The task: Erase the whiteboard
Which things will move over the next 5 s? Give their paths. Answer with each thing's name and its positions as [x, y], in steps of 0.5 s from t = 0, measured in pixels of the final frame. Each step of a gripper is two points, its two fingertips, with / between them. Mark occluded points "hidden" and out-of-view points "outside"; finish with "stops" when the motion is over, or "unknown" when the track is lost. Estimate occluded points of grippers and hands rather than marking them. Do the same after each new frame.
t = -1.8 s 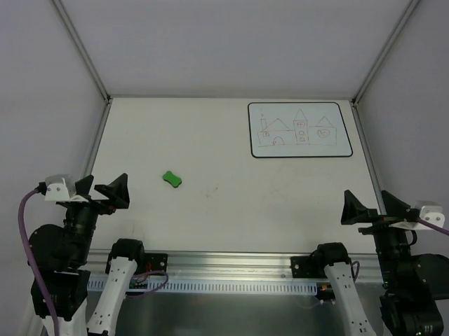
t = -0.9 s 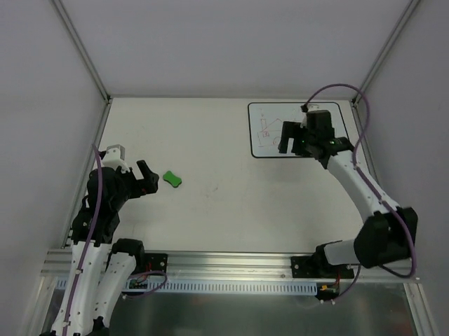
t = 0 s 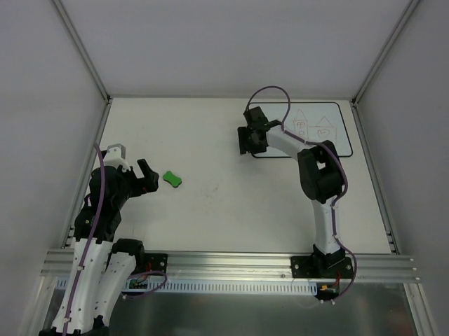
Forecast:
black-framed whiteboard: [298, 129] [277, 146] [253, 170] [243, 182] [243, 182] [239, 190] [234, 199] [233, 201] [233, 201] [228, 201] [220, 201]
green bone-shaped eraser: [172, 179] [172, 179] [172, 179] [172, 179] [172, 179] [170, 180] [168, 180] [168, 180] [168, 180] [165, 180] [160, 179]
robot's left gripper: [132, 178]/[157, 173] [132, 178]/[157, 173] [131, 178]/[156, 173] [132, 179]/[157, 174] [132, 179]/[157, 174] [132, 179]/[157, 174] [133, 179]/[158, 175] [141, 181]/[165, 174] [143, 181]/[166, 173] [144, 182]/[167, 174] [148, 188]/[170, 178]
robot's right gripper: [242, 153]/[254, 152] [236, 163]/[239, 163] [201, 224]/[207, 222] [211, 193]/[225, 190] [246, 195]/[258, 194] [237, 214]/[249, 212] [225, 232]/[235, 228] [255, 179]/[271, 180] [283, 191]/[294, 195] [285, 197]/[289, 199] [276, 201]/[277, 202]

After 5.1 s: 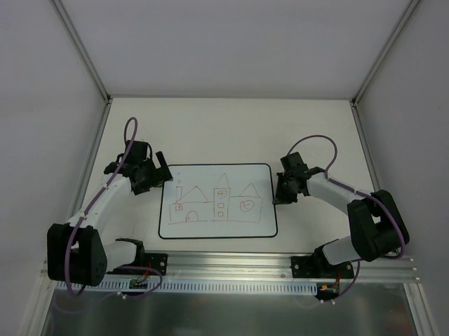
green bone-shaped eraser: [158, 179] [157, 179] [155, 178] [155, 178] [154, 178] [154, 178] [164, 179] [174, 179] [175, 178] [177, 178] [186, 178]
robot's left gripper: [149, 188]/[171, 178] [145, 172]/[165, 165] [146, 179]/[160, 175] [149, 178]/[161, 175] [150, 175]/[159, 173] [152, 175]/[159, 173] [174, 180]/[174, 180] [166, 181]/[183, 178] [166, 171]/[182, 169] [172, 174]/[178, 174] [182, 176]/[182, 176]

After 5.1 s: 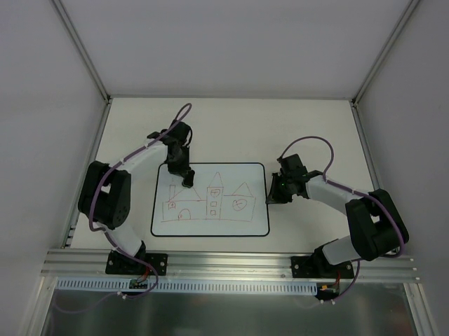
green bone-shaped eraser: [188, 178] [212, 185] [192, 186] [195, 189] [198, 190] [200, 190] [200, 190] [199, 190] [199, 190] [198, 190] [189, 189]
robot's left gripper: [186, 175]/[186, 175] [210, 181]/[210, 181] [192, 182]/[192, 182] [201, 187]/[205, 188] [203, 178]/[220, 183] [194, 185]/[212, 186] [196, 184]/[211, 184] [196, 187]/[206, 188] [194, 187]/[205, 188] [195, 187]/[204, 188] [186, 186]/[194, 187]

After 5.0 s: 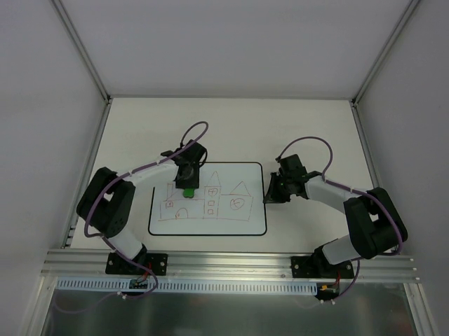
green bone-shaped eraser: [189, 189] [164, 183] [180, 173] [170, 179] [193, 186] [196, 185] [205, 178] [216, 179] [220, 214] [219, 202] [219, 195]
robot's left gripper: [186, 186]/[194, 187] [161, 182]/[168, 180] [178, 172]/[185, 171] [167, 181]/[174, 179] [193, 186]/[200, 186] [201, 185]/[208, 184] [204, 176]/[211, 176] [214, 181]/[221, 181] [218, 215]/[225, 217] [216, 188]/[223, 188] [215, 182]/[222, 182]

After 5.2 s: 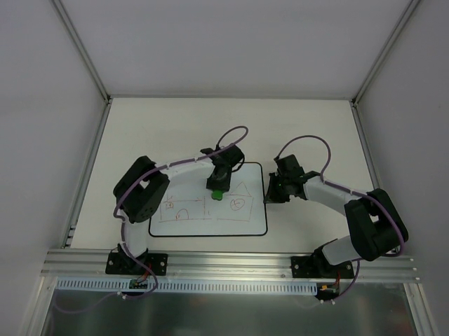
black-framed whiteboard: [208, 200] [209, 200] [210, 201] [211, 201] [213, 201] [213, 201] [213, 201] [213, 201] [213, 201] [213, 200] [218, 197]
green bone-shaped eraser: [219, 192] [208, 205] [212, 205] [226, 198] [232, 197] [232, 197] [231, 197] [231, 197] [232, 197] [233, 196] [240, 192]
robot's left gripper: [215, 192]/[222, 193] [209, 214]/[217, 215] [193, 200]/[200, 199] [227, 196]/[234, 197] [219, 189]/[240, 192] [170, 187]/[196, 183] [157, 208]/[182, 203] [160, 207]/[184, 202] [162, 205]/[186, 200] [152, 200]/[171, 191] [162, 190]/[163, 190]
robot's right gripper: [265, 201]/[265, 201] [266, 202]/[266, 202] [266, 202]/[266, 202] [268, 202]/[268, 202] [270, 198]/[280, 199] [243, 192]/[261, 191] [225, 194]/[242, 194] [228, 196]/[237, 196] [230, 195]/[236, 195] [230, 195]/[236, 195] [239, 188]/[246, 189]

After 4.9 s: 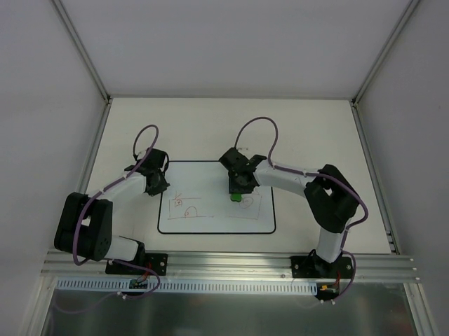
black-framed whiteboard: [217, 197] [221, 195] [224, 193] [225, 193] [225, 193] [226, 193] stops
green bone-shaped eraser: [236, 193] [254, 185] [246, 180] [253, 185] [255, 193] [260, 198] [245, 206] [244, 210] [255, 211] [214, 214] [207, 213]
robot's left gripper: [161, 191]/[162, 190] [166, 188]/[167, 188] [169, 188]/[169, 188] [169, 188]/[170, 188] [170, 188]/[170, 188] [171, 188]/[171, 188] [171, 188]/[171, 188] [172, 188]/[172, 188] [173, 188]/[173, 188] [173, 188]/[173, 188] [165, 195]/[180, 188]
robot's right gripper: [235, 192]/[241, 192] [252, 184]/[259, 184] [244, 180]/[250, 180] [269, 183]/[275, 184] [231, 197]/[238, 197] [268, 196]/[274, 197] [224, 211]/[230, 210] [268, 204]/[274, 205] [267, 207]/[273, 208] [204, 212]/[210, 211] [205, 211]/[223, 207]

